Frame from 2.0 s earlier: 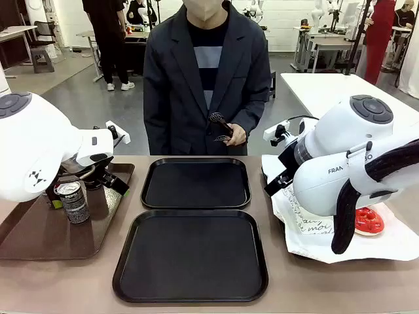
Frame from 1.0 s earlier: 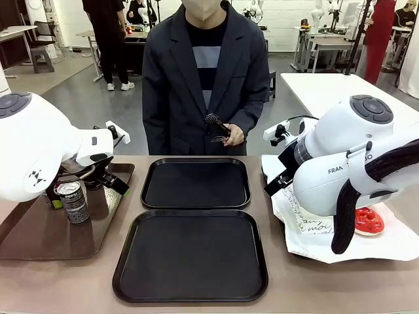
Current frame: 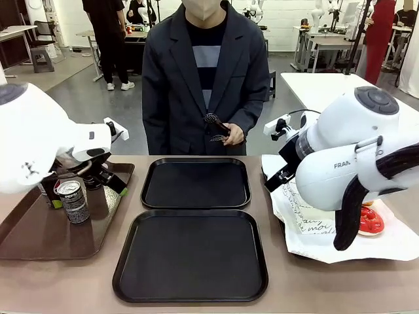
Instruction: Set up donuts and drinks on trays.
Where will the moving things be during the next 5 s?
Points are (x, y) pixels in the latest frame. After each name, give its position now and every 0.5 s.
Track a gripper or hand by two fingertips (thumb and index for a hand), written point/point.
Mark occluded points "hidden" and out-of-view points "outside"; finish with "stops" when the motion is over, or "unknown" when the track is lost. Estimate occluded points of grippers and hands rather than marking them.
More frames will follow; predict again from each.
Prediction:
metal tongs: (221, 130) (221, 129) (220, 129) (220, 129) (221, 130) (221, 131) (221, 130) (222, 131) (269, 131) (334, 134) (368, 148)
hand on the right: (223, 124)/(223, 142) (223, 124)/(222, 142) (223, 124)/(222, 142) (223, 124)/(221, 142) (223, 125)/(222, 143) (223, 126)/(222, 144) (223, 126)/(222, 144) (225, 126)/(223, 144) (271, 126)/(275, 141) (336, 124)/(344, 136) (367, 144)/(376, 156)
robot's left gripper: (123, 192)/(102, 178) (87, 193)/(68, 177) (64, 193)/(45, 174) (69, 189)/(50, 177) (37, 157)/(40, 177) outside outside outside stops
robot's right gripper: (291, 174)/(269, 189) (311, 176)/(289, 195) (331, 180)/(311, 202) (331, 184)/(310, 196) (354, 183)/(345, 165) (413, 183)/(410, 155) outside outside stops

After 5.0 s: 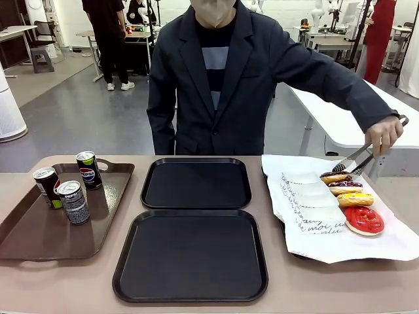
metal tongs: (368, 148) (371, 147) (341, 138) (318, 129) (270, 129) (233, 133) (249, 127) (263, 120) (255, 119) (243, 120) (234, 120)
chocolate-glazed donut: (336, 179) (338, 171) (330, 147) (316, 126) (246, 125) (195, 135) (207, 154) (227, 181) (227, 186) stops
printed paper holder: (302, 181) (302, 181) (302, 181) (282, 163) (226, 152) (191, 150) (205, 164) (225, 189) (227, 192) stops
hand on the left: outside (189, 145)/(185, 150) (250, 162)/(247, 169) (267, 159)/(268, 169) (213, 143)/(212, 154) (180, 136)/(178, 145) (191, 151)/(192, 160) (210, 177)/(213, 187) (200, 160)/(198, 169) outside outside
hand on the right: (367, 144)/(376, 156) (373, 137)/(380, 149) (339, 134)/(348, 145) (316, 131)/(320, 141) (272, 130)/(273, 138) (235, 132)/(237, 138) (246, 127)/(248, 138) (257, 121)/(259, 135) (251, 122)/(252, 135) (241, 123)/(240, 137) (233, 125)/(232, 138)
robot's left gripper: outside outside outside (35, 133)/outside (70, 160)/(34, 161) (84, 175)/(49, 175) (83, 174)/(48, 175) (84, 188)/(50, 187) (88, 192)/(54, 192) (90, 195)/(57, 195) (89, 198)/(57, 198)

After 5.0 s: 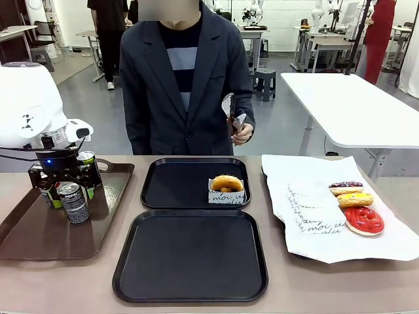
Pepsi can: (74, 203) (74, 203) (73, 203) (53, 183) (47, 171) (67, 150) (127, 141) (84, 177) (45, 204) (47, 205) (57, 194)
metal tongs: (234, 120) (241, 121) (293, 132) (366, 148) (374, 158) (355, 145) (312, 133) (303, 128) (293, 116) (247, 113) (229, 119)
dark-glazed sprinkled donut: (346, 189) (346, 189) (346, 189) (346, 189) (344, 184) (336, 156) (312, 130) (304, 122) (286, 99) (223, 99) (195, 119)
printed paper holder: (308, 194) (308, 194) (308, 194) (308, 194) (308, 194) (308, 194) (308, 194) (307, 192) (250, 133) (200, 137) (191, 139)
hand on the left: outside outside outside outside outside (178, 130)/(175, 137) (264, 154)/(262, 161) (293, 177)/(291, 187) (232, 122)/(234, 134) (188, 124)/(186, 134) (179, 124)/(177, 135)
hand on the right: (233, 125)/(232, 138) (241, 126)/(239, 138) (299, 128)/(305, 142) (365, 139)/(378, 151) (371, 152)/(380, 165) (354, 135)/(365, 145) (308, 137)/(312, 145) (302, 133)/(303, 140) (291, 121)/(297, 130) (253, 113)/(255, 121) (233, 117)/(235, 123)
robot's left gripper: (89, 198)/(57, 198) (83, 201)/(65, 202) (79, 201)/(67, 201) (62, 173)/(37, 174) (57, 173)/(32, 174) (81, 148)/(57, 149) (136, 138)/(116, 139) (101, 174)/(80, 172) (58, 201)/(34, 201) (60, 202)/(37, 202) (65, 197)/(42, 197)

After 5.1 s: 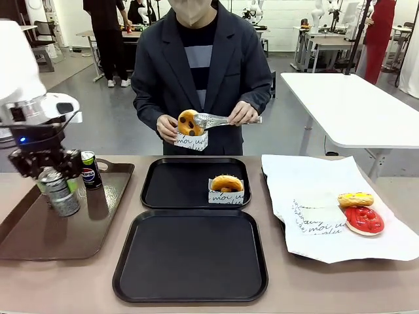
Pepsi can: (60, 192) (111, 163) (110, 165) (110, 168) (109, 170) (148, 158) (172, 165) (172, 178) stops
metal tongs: (227, 120) (232, 108) (237, 104) (242, 101) (247, 97) (243, 100) (252, 105) (293, 123) (365, 152) (387, 170) (378, 156)
dark-glazed sprinkled donut: (192, 124) (194, 135) (204, 145) (213, 155) (223, 166) stops
yellow-glazed donut: (355, 200) (355, 200) (355, 200) (355, 200) (355, 200) (355, 200) (355, 200) (355, 200) (355, 200) (354, 197) (348, 180)
printed paper holder: (191, 139) (193, 144) (203, 153) (214, 162) (224, 171) stops
hand on the right: (230, 118)/(232, 124) (238, 111)/(238, 119) (240, 109)/(239, 118) (241, 108)/(240, 118) (242, 106)/(242, 117) (237, 107)/(237, 119) (247, 111)/(245, 124) (288, 122)/(293, 135) (363, 142)/(379, 156) (385, 157)/(398, 171) (378, 145)/(390, 155)
robot's left gripper: (72, 191)/(49, 191) (124, 159)/(105, 160) (110, 184)/(90, 185) (75, 202)/(54, 201) (121, 168)/(100, 167) (159, 158)/(141, 157) (183, 164)/(166, 163) (184, 178)/(163, 175) (186, 179)/(161, 174) (186, 173)/(158, 168) (178, 156)/(148, 150)

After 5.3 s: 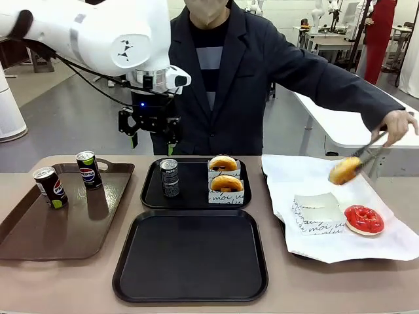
metal tongs: (373, 148) (310, 139) (295, 139) (294, 138) (294, 134) (290, 131) (282, 127) (263, 113) (237, 113) (234, 112) (253, 108)
yellow-glazed donut: (345, 170) (312, 135) (299, 133) (297, 130) (301, 124) (297, 117) (286, 109) (252, 95) (202, 109) (200, 122) (199, 113)
printed paper holder: (315, 206) (315, 206) (315, 206) (315, 206) (315, 206) (283, 180) (228, 136) (197, 131) (198, 130) (200, 130) (198, 124)
hand on the left: outside outside outside (192, 122)/(195, 130) (272, 176)/(267, 182) (269, 171)/(265, 180) (211, 126)/(214, 143) (184, 121)/(184, 128) (184, 121)/(186, 128) (186, 121)/(188, 128) (183, 115)/(185, 124)
hand on the right: (373, 137)/(386, 146) (304, 139)/(310, 147) (290, 143)/(293, 150) (288, 141)/(290, 148) (286, 134)/(288, 144) (282, 130)/(284, 141) (277, 128)/(279, 137) (266, 114)/(263, 123) (241, 111)/(241, 118) (239, 111)/(239, 118) (250, 112)/(250, 122)
robot's left gripper: (170, 154)/(138, 147) (175, 156)/(144, 149) (160, 147)/(128, 143) (87, 150)/(54, 153) (70, 148)/(38, 156) (69, 149)/(37, 156) (58, 156)/(25, 161) (60, 165)/(28, 169) (64, 172)/(32, 174) (64, 176)/(32, 178) (64, 181)/(33, 184)

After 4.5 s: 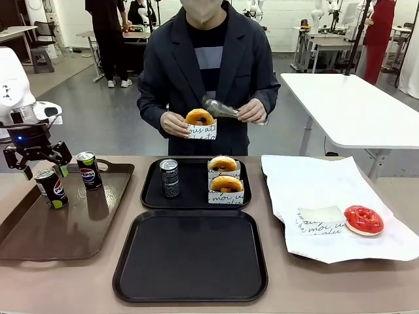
Pepsi can: (51, 188) (51, 188) (51, 188) (51, 188) (51, 188) (45, 181) (24, 179) (21, 179) (43, 179) (57, 187) (53, 197)
metal tongs: (234, 112) (253, 108) (258, 111) (256, 114) (252, 114) (244, 114) (239, 110) (245, 110) (266, 115) (285, 123) (295, 126)
yellow-glazed donut: (200, 122) (199, 113) (223, 196) (234, 246) (233, 260) (233, 266) stops
printed paper holder: (200, 130) (198, 124) (221, 209) (232, 258) (231, 268) (230, 272) stops
hand on the left: (186, 121)/(188, 128) (183, 115)/(185, 124) (200, 194)/(204, 209) (194, 203)/(196, 217) (168, 152)/(166, 160) (168, 153)/(160, 156) (161, 154)/(154, 157) (167, 143)/(164, 152) (224, 144)/(220, 152) (298, 199)/(291, 206) (310, 220)/(304, 232)
hand on the right: (239, 111)/(239, 118) (250, 112)/(250, 122) (252, 116)/(252, 127) (250, 118)/(250, 130) (247, 119)/(247, 131) (239, 118)/(238, 131) (236, 115)/(235, 127) (240, 116)/(240, 128) (260, 116)/(259, 130) (279, 122)/(275, 133) (290, 118)/(283, 133)
robot's left gripper: (64, 176)/(32, 178) (64, 181)/(33, 184) (65, 181)/(34, 184) (62, 187)/(41, 189) (56, 189)/(48, 190) (56, 179)/(36, 182) (34, 175)/(10, 178) (35, 176)/(11, 179) (52, 177)/(31, 175) (71, 188)/(53, 181) (65, 199)/(46, 191)

